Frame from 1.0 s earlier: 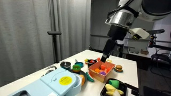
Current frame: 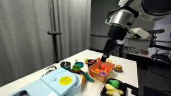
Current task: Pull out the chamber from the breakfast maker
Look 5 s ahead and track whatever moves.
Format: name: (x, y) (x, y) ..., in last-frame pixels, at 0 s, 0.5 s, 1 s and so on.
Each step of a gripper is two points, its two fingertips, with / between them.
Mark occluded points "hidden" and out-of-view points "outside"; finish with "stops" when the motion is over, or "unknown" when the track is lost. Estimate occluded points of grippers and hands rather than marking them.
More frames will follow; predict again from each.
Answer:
gripper: (106, 57)/(103, 61) (107, 59)/(103, 64) (99, 61)/(94, 66) (88, 64)/(82, 69) (84, 70)/(77, 76) (83, 72)/(76, 78) (84, 71)/(76, 76) (87, 71)/(78, 75) (91, 70)/(82, 75) (87, 71)/(78, 76) (88, 75)/(79, 80)

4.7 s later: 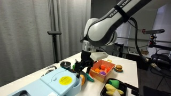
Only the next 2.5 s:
light blue filter chamber: (73, 84) (76, 81) (78, 78) (79, 76) stops
gripper: (87, 73)/(78, 77) (88, 75)/(80, 80) (91, 67)/(84, 72) (90, 64)/(84, 68) (87, 56)/(81, 58) unknown

